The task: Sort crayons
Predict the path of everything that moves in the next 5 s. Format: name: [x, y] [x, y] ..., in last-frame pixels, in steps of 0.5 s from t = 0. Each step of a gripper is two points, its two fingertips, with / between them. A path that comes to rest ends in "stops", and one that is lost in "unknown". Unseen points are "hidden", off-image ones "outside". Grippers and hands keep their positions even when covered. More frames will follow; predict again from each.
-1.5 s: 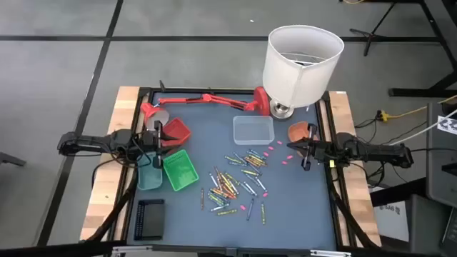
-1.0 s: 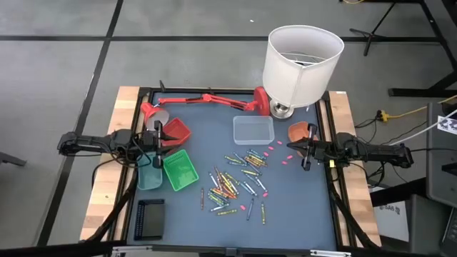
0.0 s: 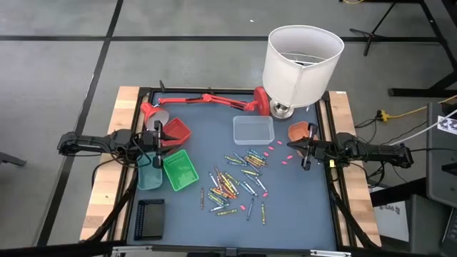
robot's right gripper: [287, 145]/[287, 145] [287, 146]/[287, 146] [287, 147]/[287, 147] [287, 145]/[287, 145] [295, 138]/[294, 136] [288, 140]/[286, 133] [265, 156]/[264, 148] [255, 168]/[256, 159] [257, 166]/[260, 158] [264, 169]/[266, 161] [264, 171]/[268, 164]

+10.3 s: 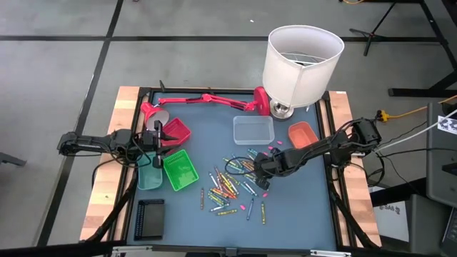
robot's left gripper: [180, 141]/[180, 145] [180, 141]/[180, 145] [180, 140]/[180, 145] [179, 137]/[179, 142] [187, 139]/[187, 144] [206, 148]/[206, 153] [213, 159]/[212, 163] [212, 167]/[211, 171] [213, 173]/[212, 177] [215, 176]/[213, 180] [214, 177]/[212, 181]
robot's right gripper: [262, 172]/[262, 171] [266, 166]/[266, 166] [289, 152]/[289, 152] [307, 150]/[307, 149] [309, 150]/[310, 149] [306, 152]/[310, 148] [306, 152]/[310, 148] [306, 152]/[310, 148] [305, 152]/[310, 148] [299, 154]/[303, 150] [296, 155]/[300, 151]

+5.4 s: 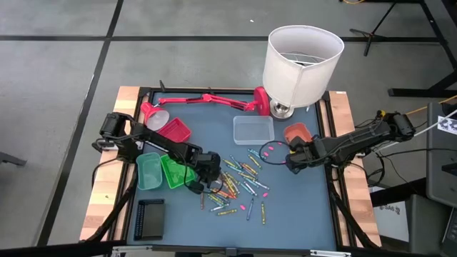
robot's left gripper: [213, 179]/[212, 180] [216, 177]/[216, 177] [231, 168]/[231, 168] [244, 135]/[244, 135] [251, 128]/[251, 129] [250, 136]/[250, 136] [252, 132]/[252, 137] [251, 133]/[250, 139] [236, 155]/[235, 161] [231, 176]/[229, 182] [226, 180]/[225, 186]
robot's right gripper: [297, 155]/[301, 151] [300, 155]/[304, 151] [294, 152]/[298, 147] [274, 158]/[277, 153] [269, 157]/[271, 152] [268, 157]/[270, 151] [267, 163]/[268, 158] [261, 179]/[262, 173] [262, 186]/[263, 180] stops

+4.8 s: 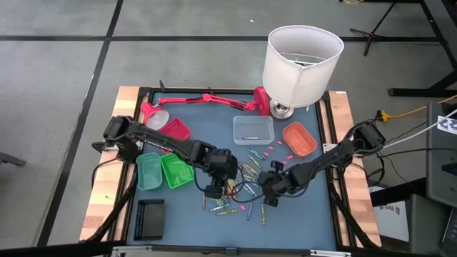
white crayon: [261, 185] [261, 185] [261, 185] [260, 182] [259, 173] [253, 148] [251, 136] stops
robot's left gripper: [228, 178]/[227, 184] [217, 185]/[216, 191] [208, 191]/[209, 197] [199, 195]/[202, 201] [198, 196]/[202, 200] [199, 194]/[203, 199] [200, 193]/[204, 198] [201, 192]/[205, 197] [200, 193]/[205, 197] [203, 196]/[207, 199] [202, 199]/[206, 202]
robot's right gripper: [263, 187]/[264, 181] [263, 187]/[264, 183] [264, 185]/[264, 184] [265, 184]/[265, 184] [260, 173]/[260, 172] [252, 147]/[252, 146] [252, 133]/[253, 132] stops

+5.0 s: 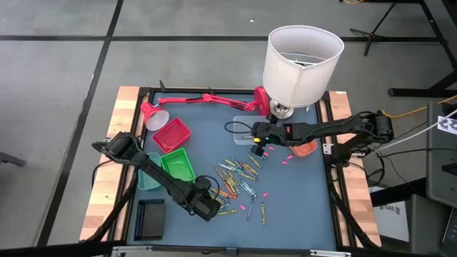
robot's left gripper: [202, 199]/[206, 202] [203, 200]/[204, 201] [203, 201]/[204, 201] [210, 190]/[210, 191] [223, 171]/[223, 171] [232, 160]/[233, 160] [236, 159]/[236, 159] [236, 159]/[236, 159] [236, 157]/[236, 157] [236, 155]/[236, 155] [235, 154]/[239, 159]
robot's right gripper: [251, 135]/[254, 130] [251, 135]/[254, 130] [249, 144]/[251, 139] [247, 157]/[248, 152] [241, 159]/[240, 154] [239, 158]/[239, 154] [238, 158]/[237, 153] [236, 157]/[236, 152] [236, 156]/[236, 154] [236, 155]/[236, 154] [247, 152]/[247, 151]

